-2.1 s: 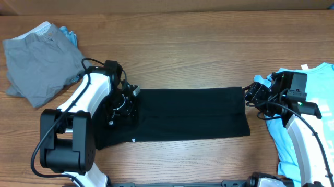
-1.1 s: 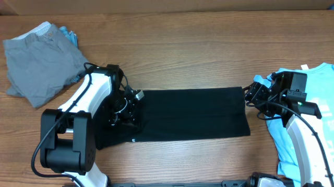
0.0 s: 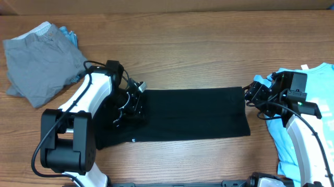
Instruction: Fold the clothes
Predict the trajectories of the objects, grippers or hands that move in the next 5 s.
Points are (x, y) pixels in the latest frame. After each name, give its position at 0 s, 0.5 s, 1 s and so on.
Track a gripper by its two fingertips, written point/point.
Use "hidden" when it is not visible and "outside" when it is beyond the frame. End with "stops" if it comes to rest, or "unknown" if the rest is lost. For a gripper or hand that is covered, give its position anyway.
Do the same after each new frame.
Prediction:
robot's left gripper: (146, 116)/(148, 116) (148, 117)/(160, 116) (123, 107)/(144, 104) (109, 108)/(132, 105) (111, 108)/(134, 105) (113, 110)/(135, 108) (113, 116)/(134, 117) (117, 121)/(127, 121) (115, 131)/(130, 130) (116, 132)/(128, 131) (114, 133)/(125, 133)
robot's right gripper: (242, 91)/(256, 101) (242, 91)/(256, 101) (242, 91)/(256, 101) (242, 92)/(256, 102) (240, 101)/(253, 111) (241, 101)/(255, 113) (239, 99)/(253, 111) stops

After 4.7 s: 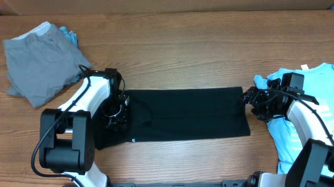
black t-shirt: (170, 115) (170, 115) (170, 115) (170, 115) (170, 115) (170, 115) (170, 115) (170, 115) (170, 115) (170, 117) (162, 115)
robot's left gripper: (117, 130)/(127, 130) (115, 132)/(125, 132) (118, 136)/(118, 136) (123, 123)/(123, 123) (125, 127)/(126, 127) (116, 131)/(127, 130) (119, 112)/(126, 112) (117, 108)/(129, 107) (117, 106)/(130, 105) (118, 106)/(127, 105) (102, 106)/(111, 104)
robot's right gripper: (238, 98)/(252, 110) (238, 98)/(251, 110) (238, 98)/(251, 110) (238, 98)/(251, 110) (238, 98)/(251, 110) (238, 98)/(251, 110) (239, 99)/(253, 112) (238, 107)/(251, 118) (234, 110)/(240, 114) (240, 115)/(240, 115) (235, 104)/(235, 104)

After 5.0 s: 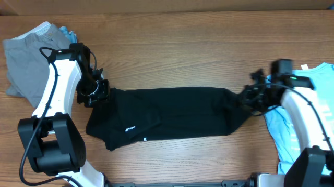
black t-shirt: (162, 115) (155, 115) (149, 115) (147, 115) stops
robot's right gripper: (235, 104)/(235, 104) (196, 104)/(197, 104) (178, 112)/(179, 113) (167, 110)/(168, 110) (160, 109)/(171, 111) (188, 108)/(188, 108) (172, 119)/(172, 119) (165, 120)/(166, 120) (186, 110)/(186, 110) (165, 95)/(165, 95) (186, 101)/(186, 101)

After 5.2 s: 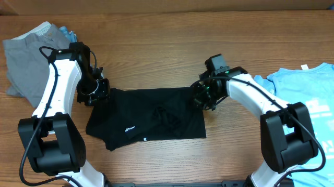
robot's right gripper: (187, 106)/(187, 106) (169, 101)/(169, 101) (169, 89)/(169, 89) (173, 104)/(173, 104) (161, 105)/(161, 105) (185, 103)/(186, 103) (178, 117)/(178, 117) (157, 131)/(157, 131) (189, 106)/(189, 106) (162, 130)/(162, 130) (159, 123)/(169, 123)

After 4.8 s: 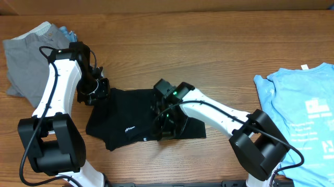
robot's left gripper: (102, 104)/(110, 102) (102, 104)/(110, 102) (102, 104)/(110, 102) (102, 104)/(110, 102) (102, 104)/(110, 102) (102, 104)/(110, 102) (98, 105)/(114, 102) (96, 115)/(117, 107) (93, 120)/(112, 111) (103, 116)/(120, 110) (110, 115)/(126, 110)
robot's right gripper: (159, 139)/(159, 139) (165, 119)/(183, 118) (172, 121)/(173, 121) (157, 134)/(157, 134) (164, 106)/(164, 106) (151, 125)/(151, 125) (158, 94)/(165, 95) (176, 93)/(184, 94) stops

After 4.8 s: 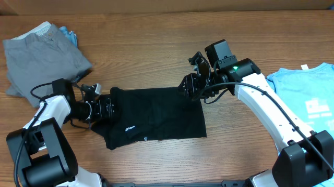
black t-shirt: (149, 115) (144, 115) (140, 115) (140, 109) (152, 115) (153, 115) (153, 114) (153, 114) (158, 115) (164, 116) (164, 116)
robot's left gripper: (106, 115)/(122, 110) (121, 117)/(126, 116) (114, 122)/(114, 122) (121, 97)/(121, 97) (150, 105)/(163, 107) (138, 103)/(157, 104) (115, 100)/(137, 98) (120, 113)/(141, 111) (121, 113)/(142, 111) (123, 108)/(143, 106) (126, 90)/(146, 91)
robot's right gripper: (177, 93)/(184, 94) (177, 93)/(185, 94) (177, 93)/(185, 94) (186, 88)/(193, 89) (207, 81)/(214, 85) (204, 85)/(213, 88) (173, 112)/(184, 109) (165, 122)/(173, 121) (185, 125)/(186, 125) (184, 111)/(193, 111) (176, 94)/(185, 94)

